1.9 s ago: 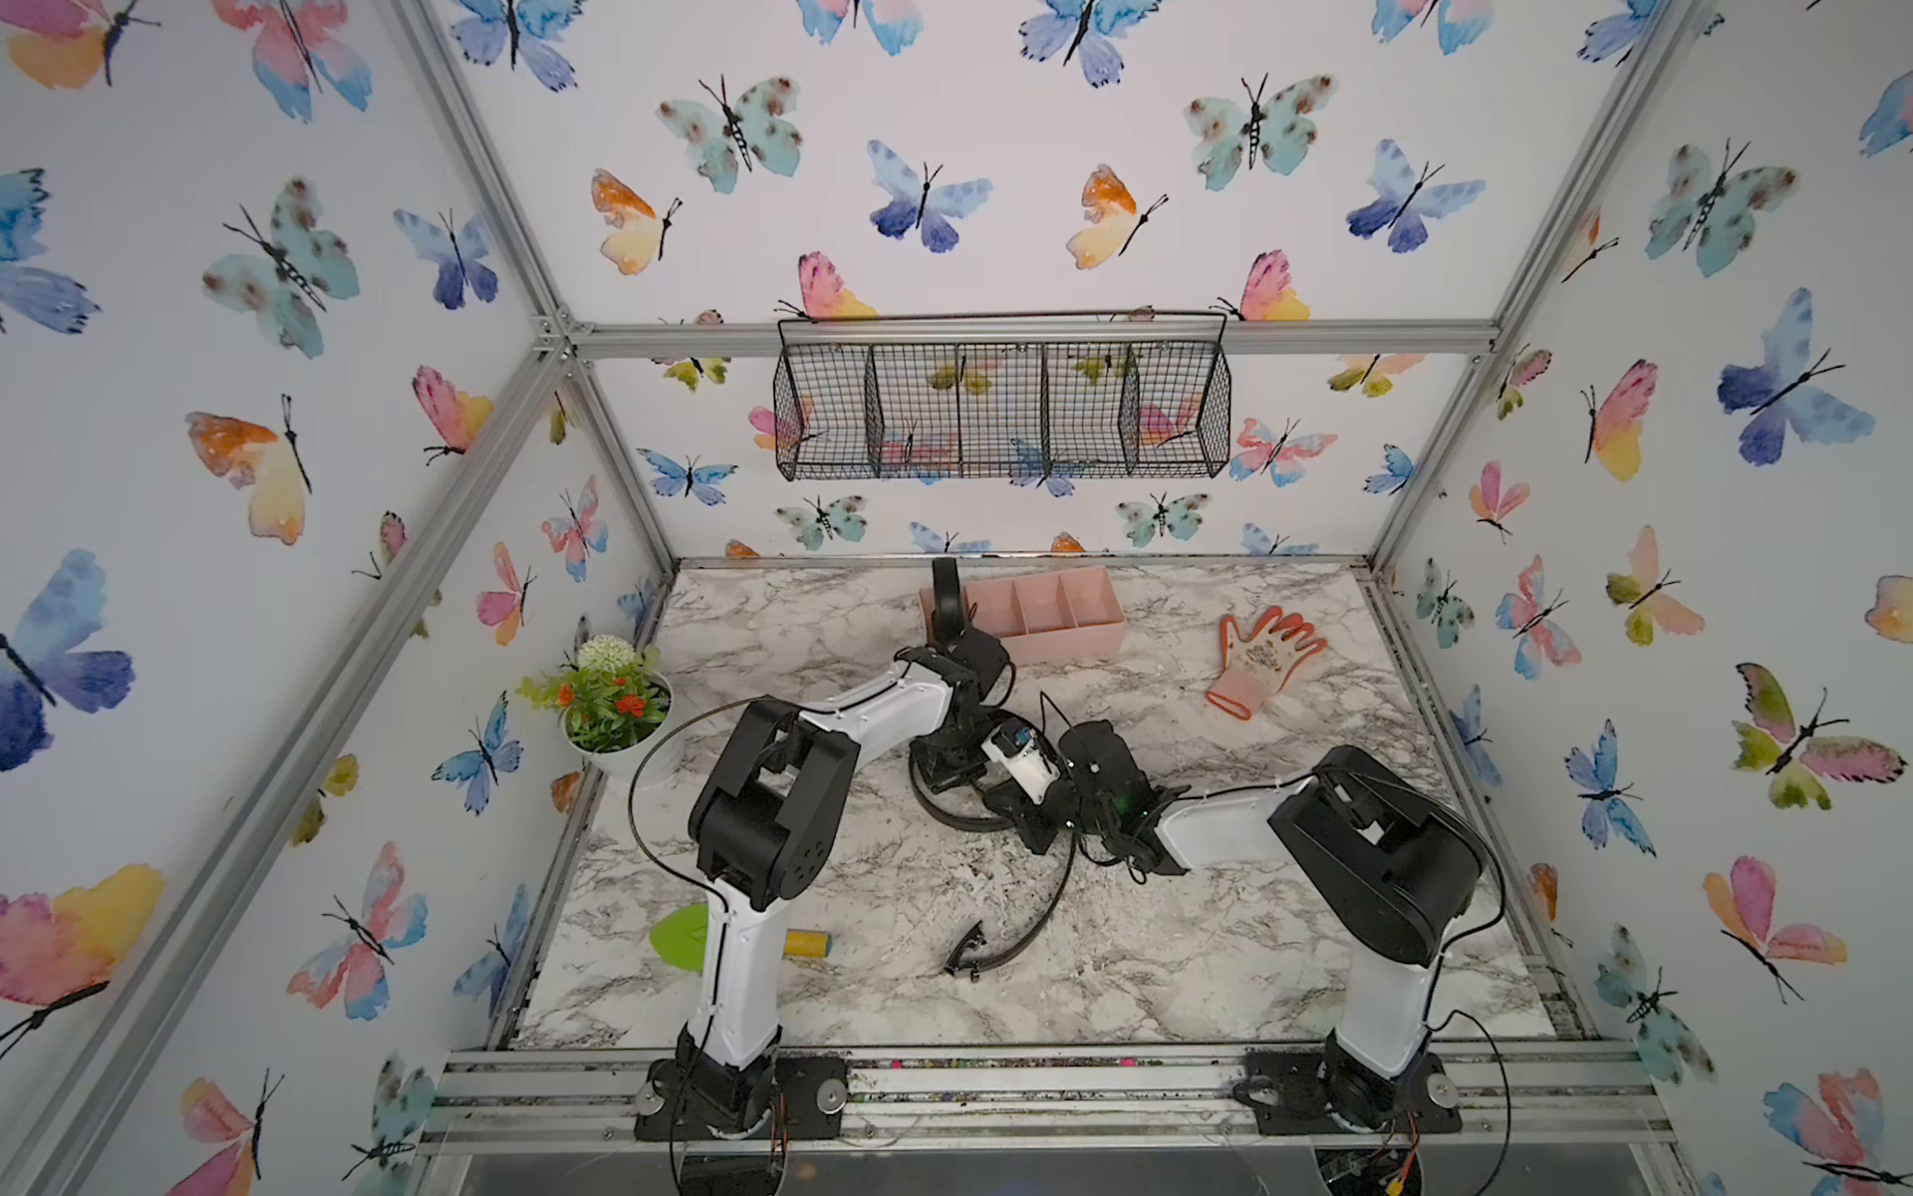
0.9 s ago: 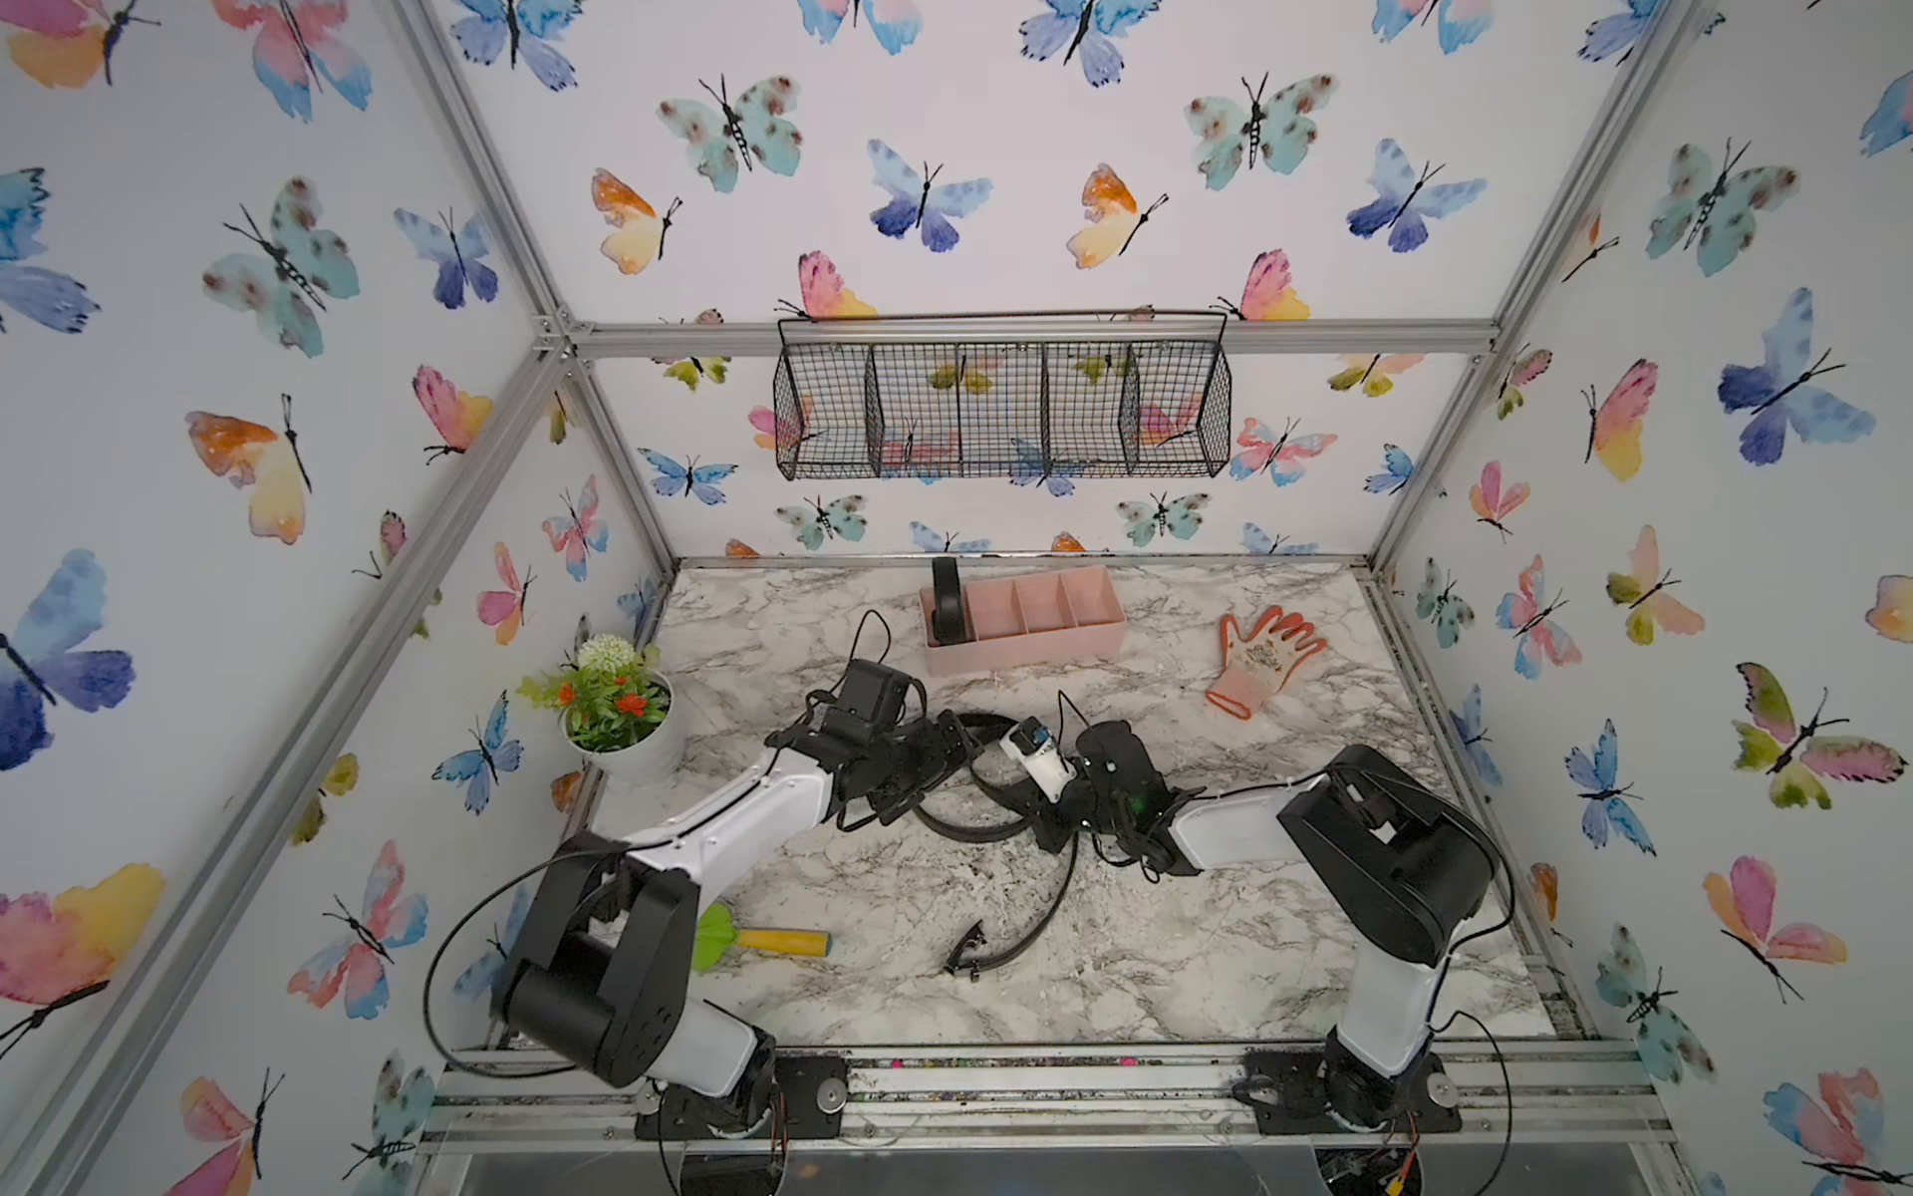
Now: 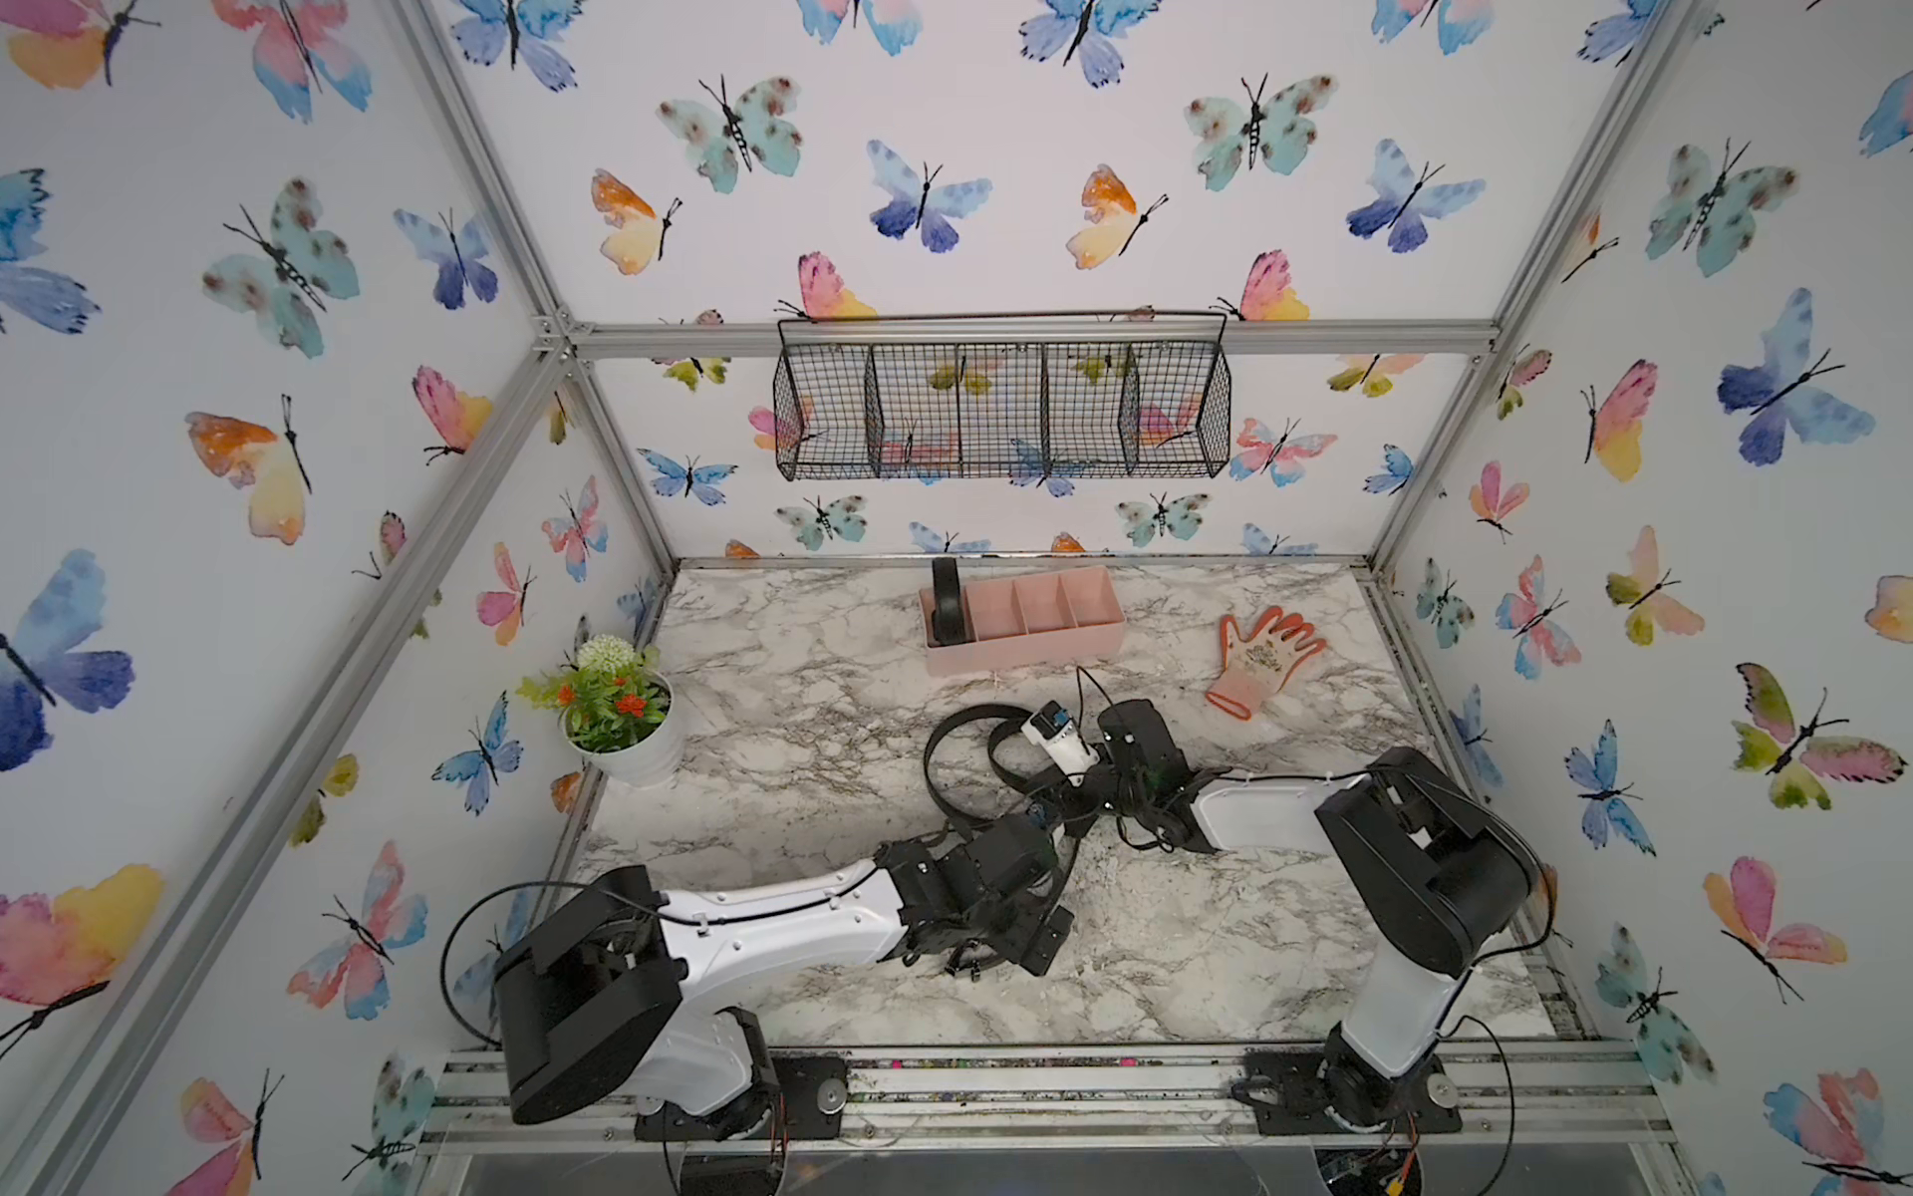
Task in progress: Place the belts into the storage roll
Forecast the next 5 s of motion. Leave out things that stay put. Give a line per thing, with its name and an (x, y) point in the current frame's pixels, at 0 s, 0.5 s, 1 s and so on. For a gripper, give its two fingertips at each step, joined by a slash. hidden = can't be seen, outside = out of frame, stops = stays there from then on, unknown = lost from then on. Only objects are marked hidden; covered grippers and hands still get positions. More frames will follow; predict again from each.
black belt with buckle: (1004, 831) (1014, 826) (1013, 812) (971, 832) (982, 847) (1021, 852) (1059, 846) (1030, 841) (1013, 804) stops
robot's left gripper: (995, 883)/(1060, 930) (1057, 892)/(1070, 905) (983, 875)/(984, 875) (890, 809)/(891, 809) (957, 774)/(958, 774) (1055, 745)/(1056, 746) (1135, 763)/(1139, 765) (1117, 760)/(1161, 785) (963, 613)/(1035, 617) (858, 806)/(923, 785) (899, 836)/(943, 820)
robot's right gripper: (1025, 783)/(1025, 782) (1037, 788)/(1038, 787) (1066, 779)/(1067, 778) (1041, 828)/(1042, 827) (1011, 908)/(1011, 906) (1001, 926)/(1001, 924) (968, 906)/(968, 905) (956, 896)/(956, 895) stops

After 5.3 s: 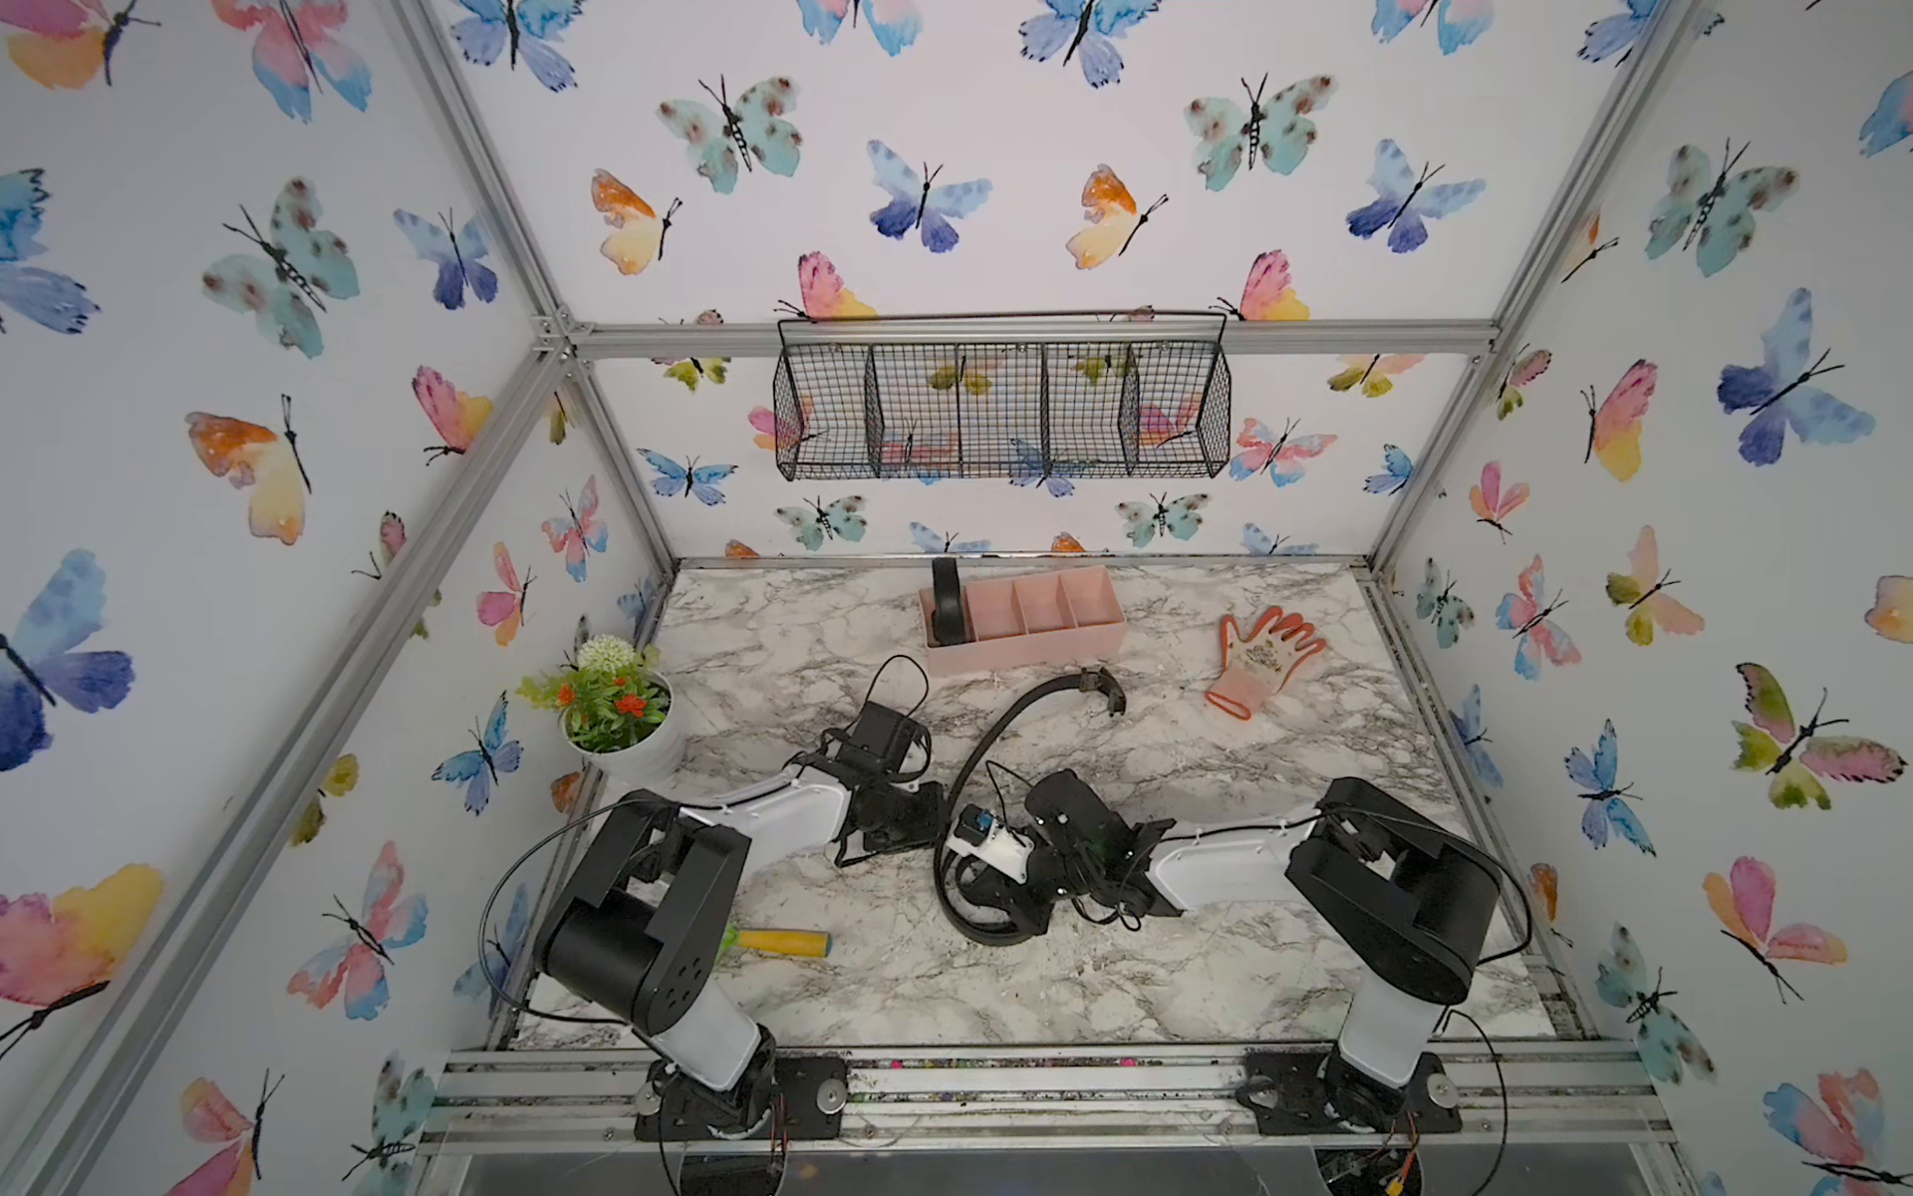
black belt with buckle: (1019, 807) (1039, 796) (1055, 793) (1061, 782) (1063, 788) (1070, 801) stops
robot's left gripper: (941, 833)/(950, 832) (1003, 765)/(1004, 765) (1069, 788)/(1070, 788) (1082, 762)/(1083, 762) (1080, 780)/(1081, 780) (1084, 801)/(1085, 801) (1102, 817)/(1103, 818) (1103, 819)/(1104, 819) (1142, 837)/(1143, 837) (1138, 840)/(1139, 840) (1068, 773)/(1118, 809)

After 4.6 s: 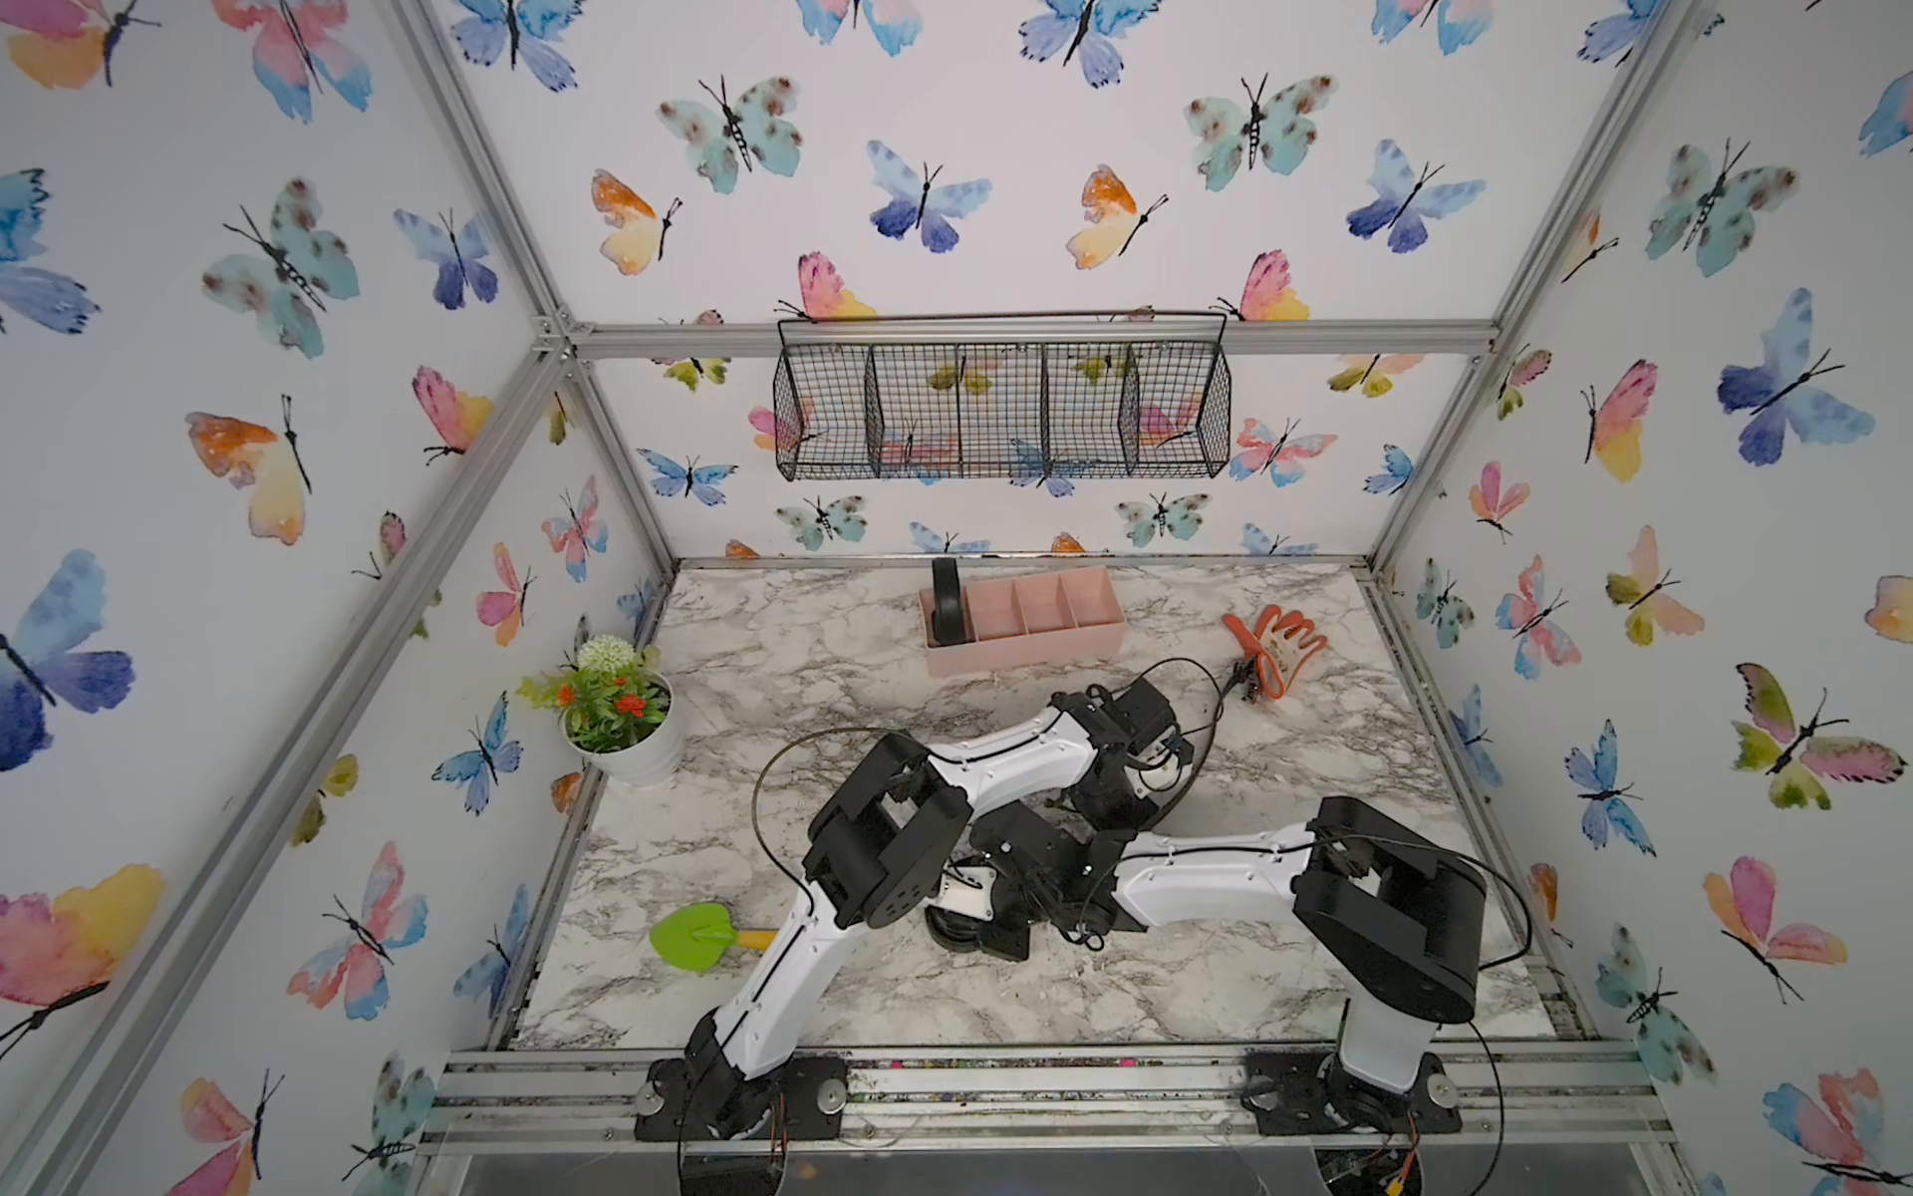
robot's left gripper: (1128, 836)/(1136, 843) (1034, 731)/(1096, 762) (835, 806)/(902, 787) (884, 877)/(943, 850) (912, 894)/(951, 874) (907, 896)/(951, 873) (899, 904)/(938, 879) (912, 911)/(947, 887) (927, 954)/(956, 936) (932, 942)/(961, 924) (954, 893)/(984, 875)
robot's right gripper: (942, 925)/(942, 923) (943, 925)/(943, 924) (943, 925)/(943, 924) (946, 928)/(946, 926) (946, 939)/(946, 937) (945, 944)/(945, 942) (946, 953)/(946, 951) (953, 957)/(953, 955) (969, 893)/(970, 891) stops

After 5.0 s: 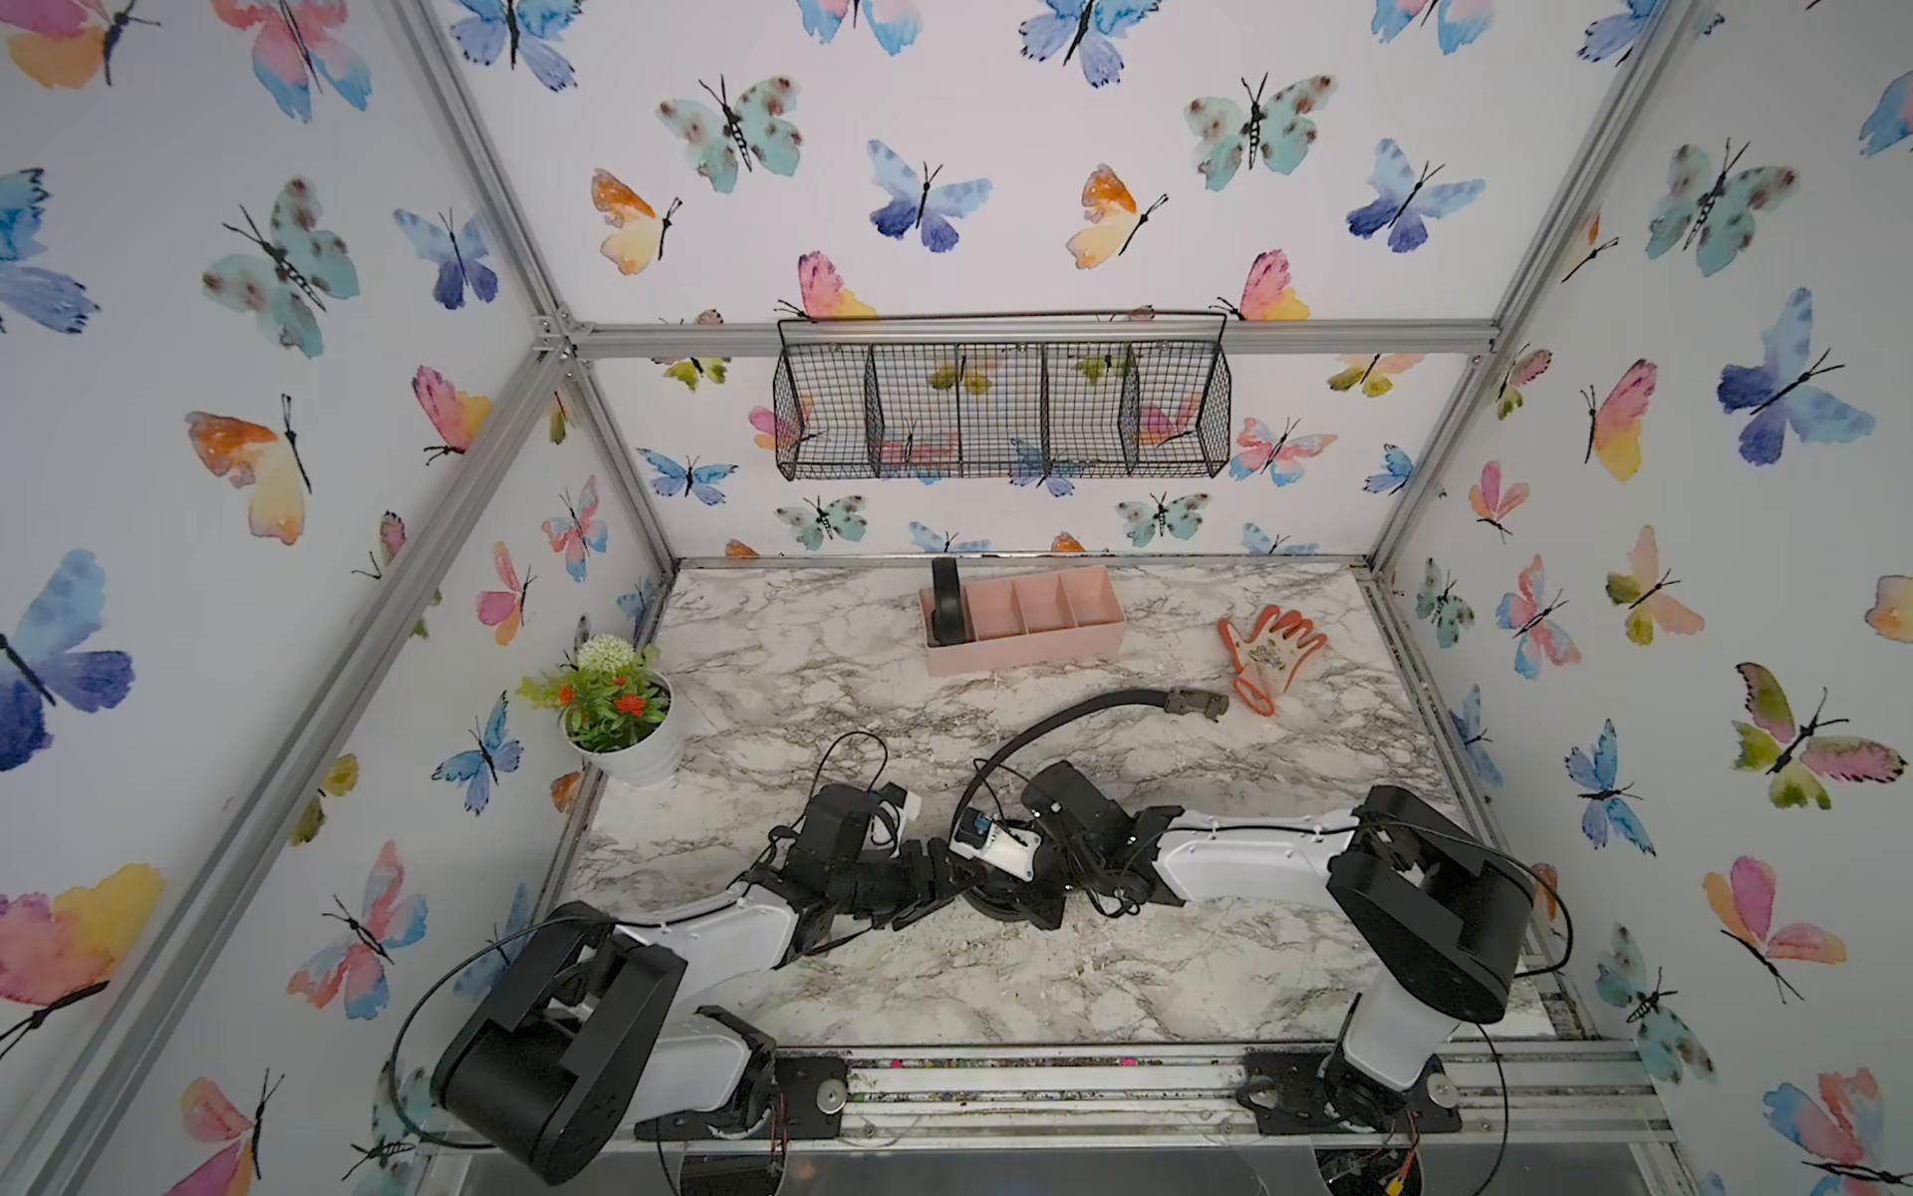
robot's left gripper: (954, 893)/(984, 875) (974, 878)/(1002, 864) (994, 867)/(1021, 862) (995, 866)/(1022, 867) (1003, 861)/(1020, 863) (972, 862)/(991, 865) (936, 871)/(957, 876) (938, 872)/(954, 877) (938, 872)/(953, 877) (934, 865)/(951, 870) (929, 850)/(954, 858)
robot's right gripper: (980, 888)/(981, 886) (989, 890)/(989, 889) (993, 894)/(993, 893) (995, 892)/(995, 890) (1003, 908)/(1013, 874) (1032, 769)/(1079, 714) (1083, 736)/(1121, 685) (1089, 710)/(1118, 651) (1086, 680)/(1105, 639) (1108, 693)/(1109, 692) (1153, 746)/(1154, 746)

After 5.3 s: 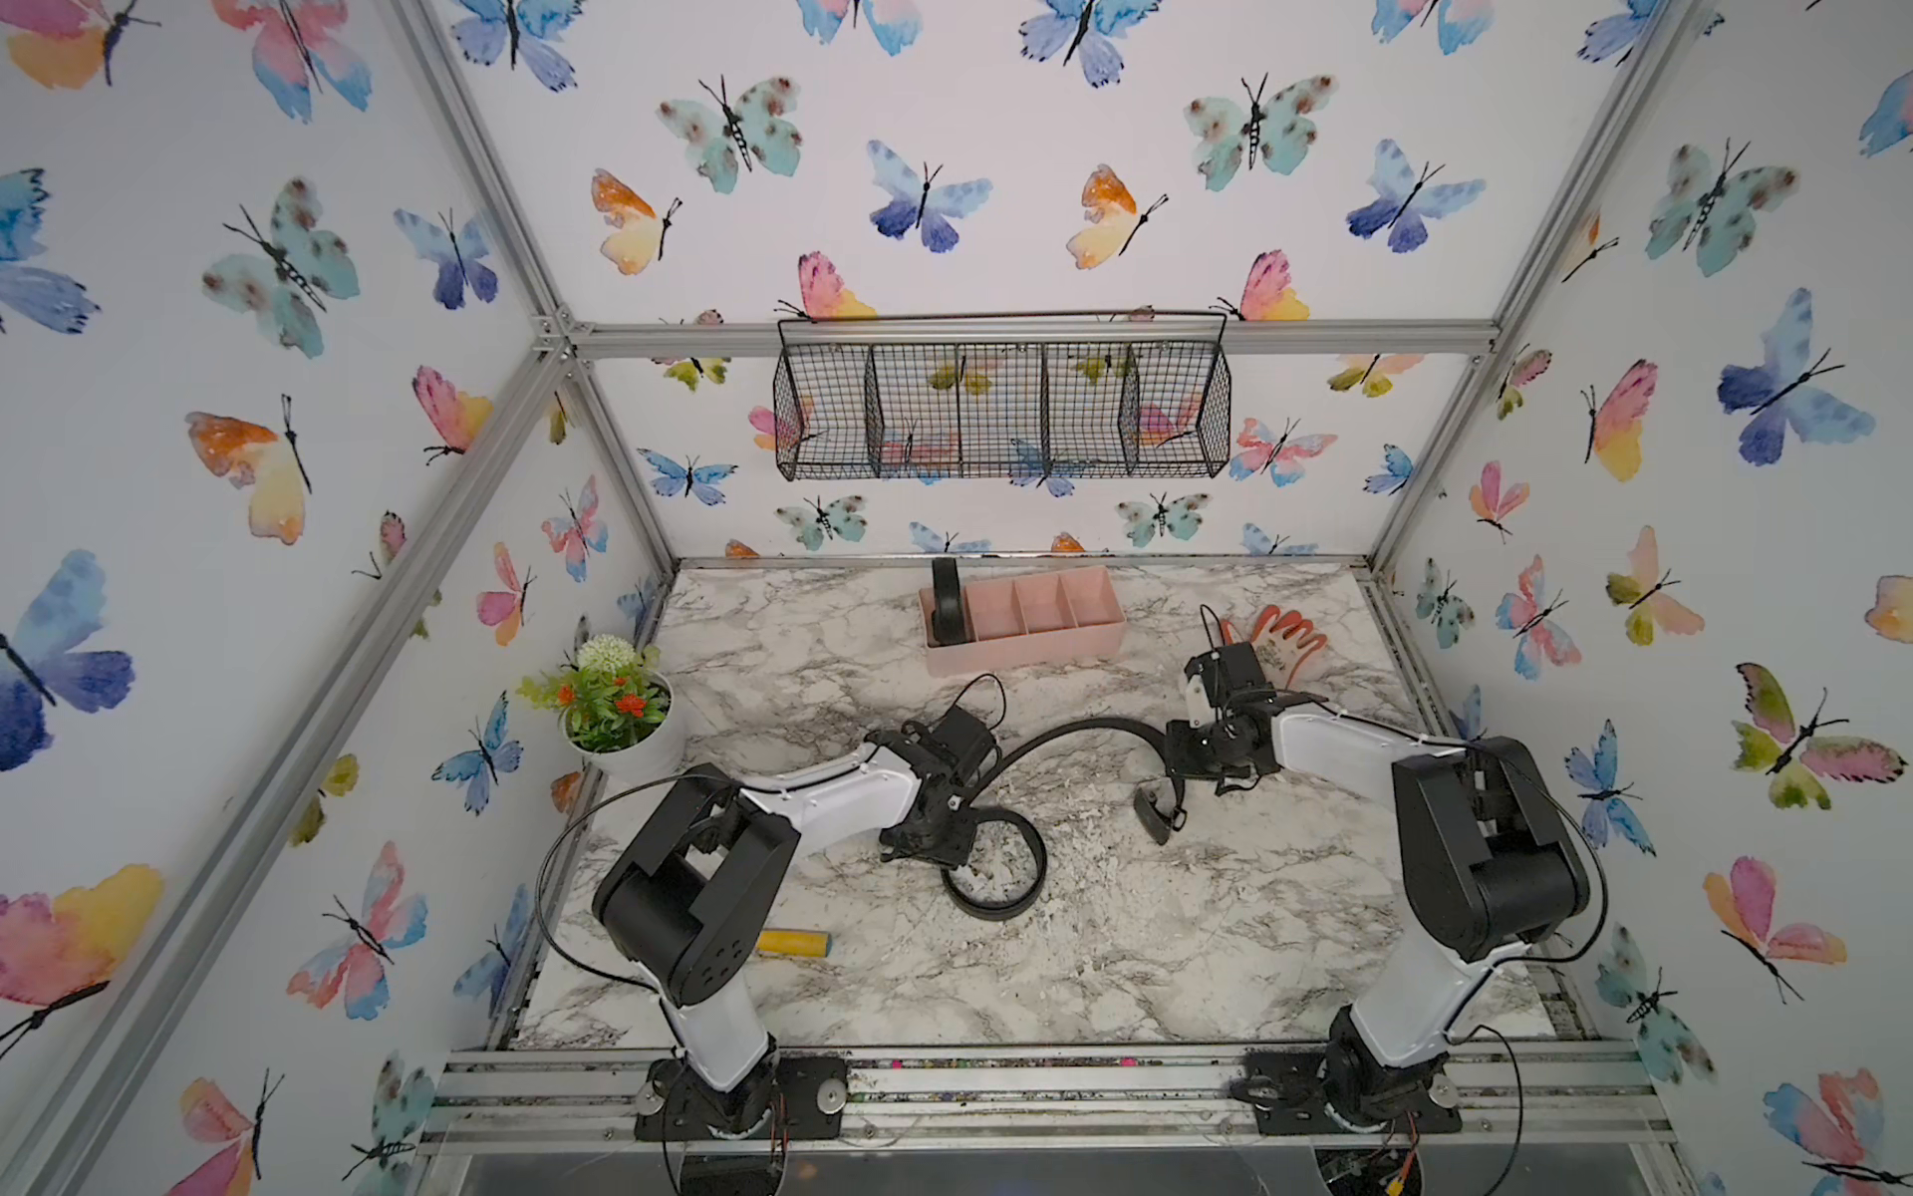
black belt with buckle: (1055, 816) (1049, 810) (1032, 840) (1019, 861) (1023, 859) (1031, 867) (1029, 869) (1031, 873) stops
robot's left gripper: (928, 849)/(951, 855) (932, 826)/(937, 827) (941, 809)/(945, 810) (941, 809)/(945, 810) (948, 799)/(952, 800) (977, 791)/(980, 792) (981, 794)/(984, 794) (992, 800)/(996, 800) (1004, 813)/(1008, 813) (1000, 841)/(1017, 842) (965, 784)/(1039, 791)
robot's right gripper: (1171, 755)/(1173, 756) (1147, 812)/(1148, 812) (1053, 902)/(1090, 898) (1063, 752)/(1106, 734) (1067, 774)/(1077, 769) (1070, 844)/(1082, 843) (1057, 809)/(1094, 808) (1044, 811)/(1080, 821) (1048, 828)/(1074, 842) (1064, 836)/(1072, 838) (1068, 820)/(1076, 820)

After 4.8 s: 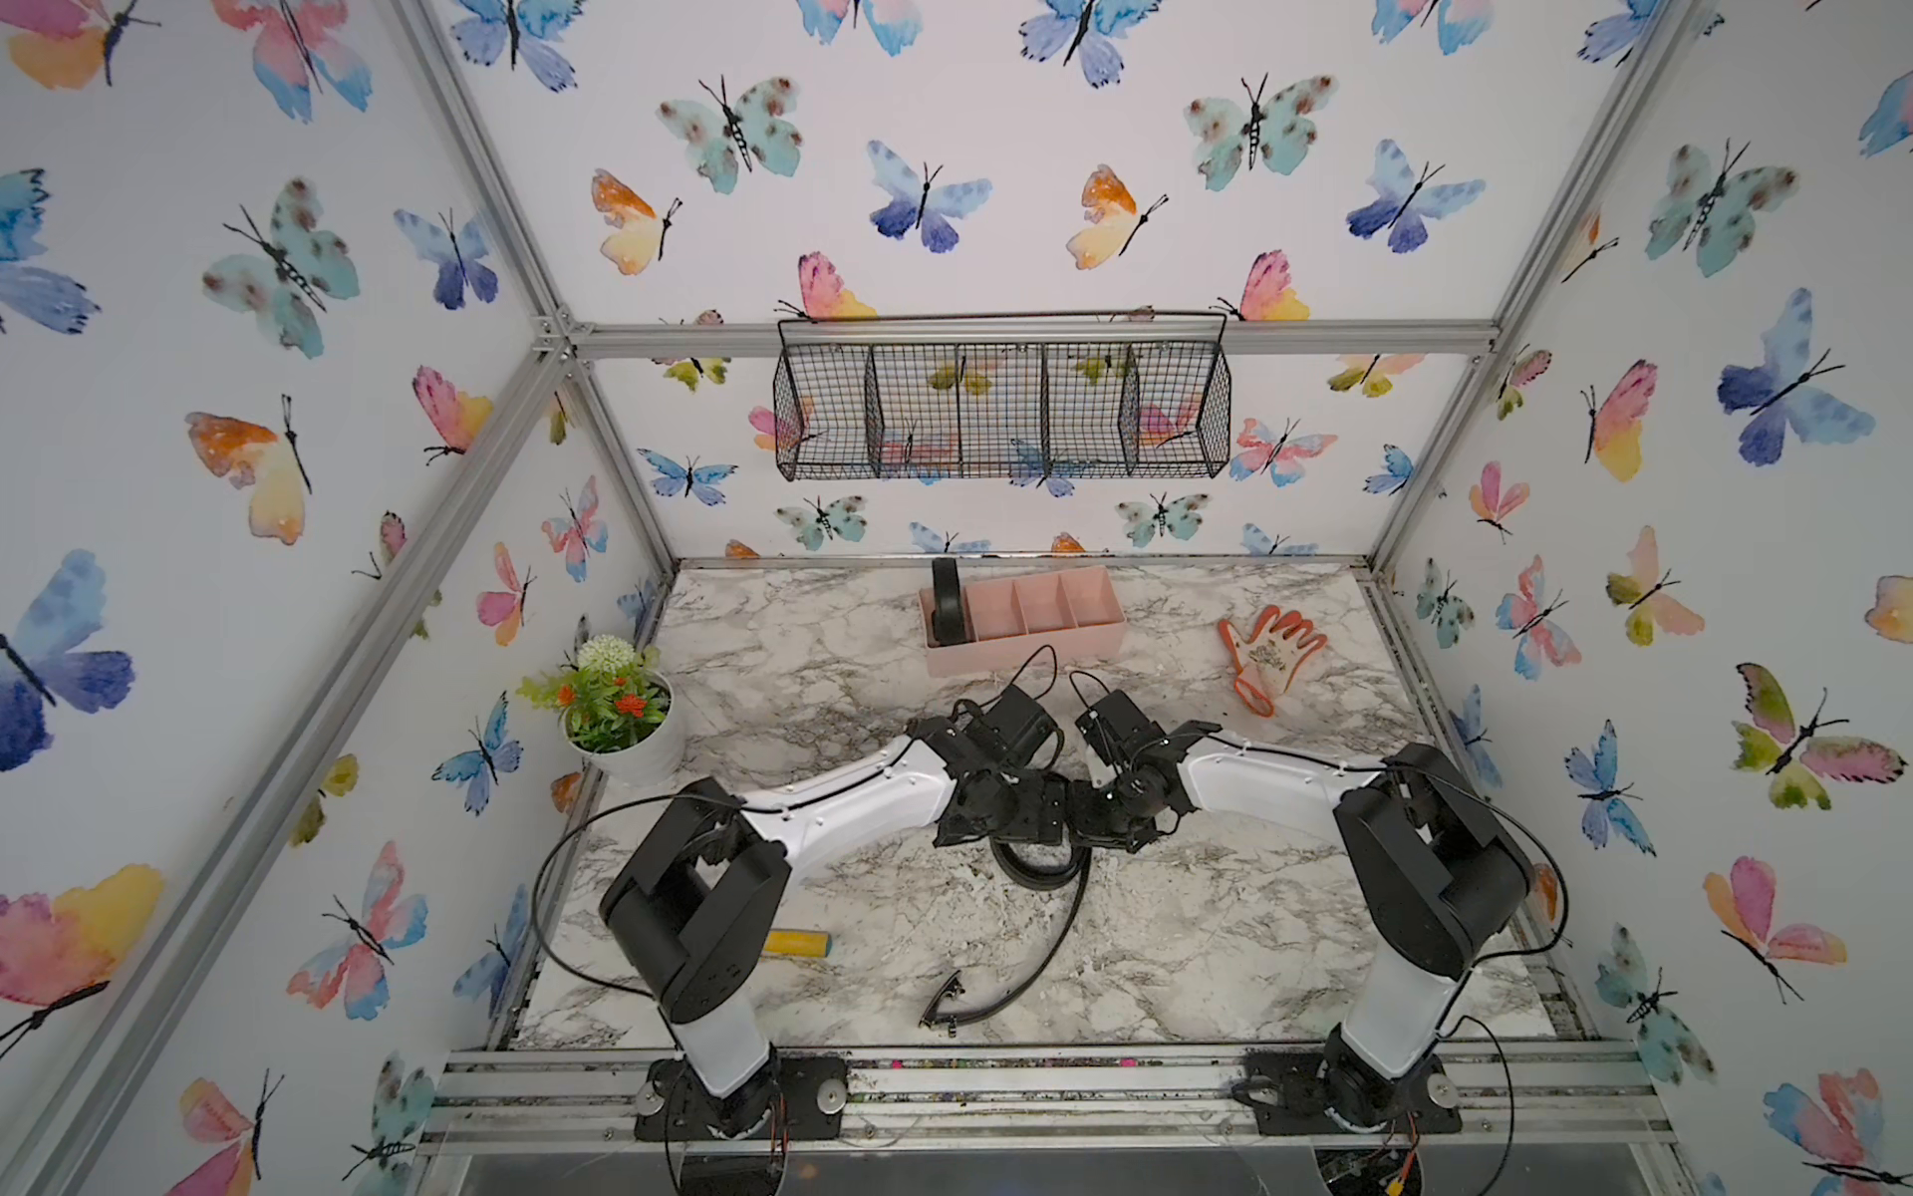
black belt with buckle: (1016, 891) (1034, 881) (1050, 876) (1054, 876) (1055, 877) (1055, 879) (1055, 881) (1053, 880) (1052, 869) (1052, 853) (1052, 837)
robot's left gripper: (980, 823)/(1053, 827) (927, 791)/(994, 823) (977, 787)/(1021, 839) (1014, 782)/(1048, 824) (1027, 777)/(1054, 809) (1040, 789)/(1053, 805) (1040, 785)/(1056, 805) (1048, 794)/(1052, 799) (1032, 784)/(1036, 788) (1014, 769)/(1020, 773) (1027, 728)/(1033, 732)
robot's right gripper: (1066, 831)/(1075, 832) (1064, 808)/(1070, 804) (1064, 804)/(1069, 798) (1066, 805)/(1071, 798) (1069, 810)/(1074, 804) (1070, 816)/(1076, 810) (1069, 816)/(1075, 810) (1077, 820)/(1082, 815) (1054, 774)/(1088, 756) stops

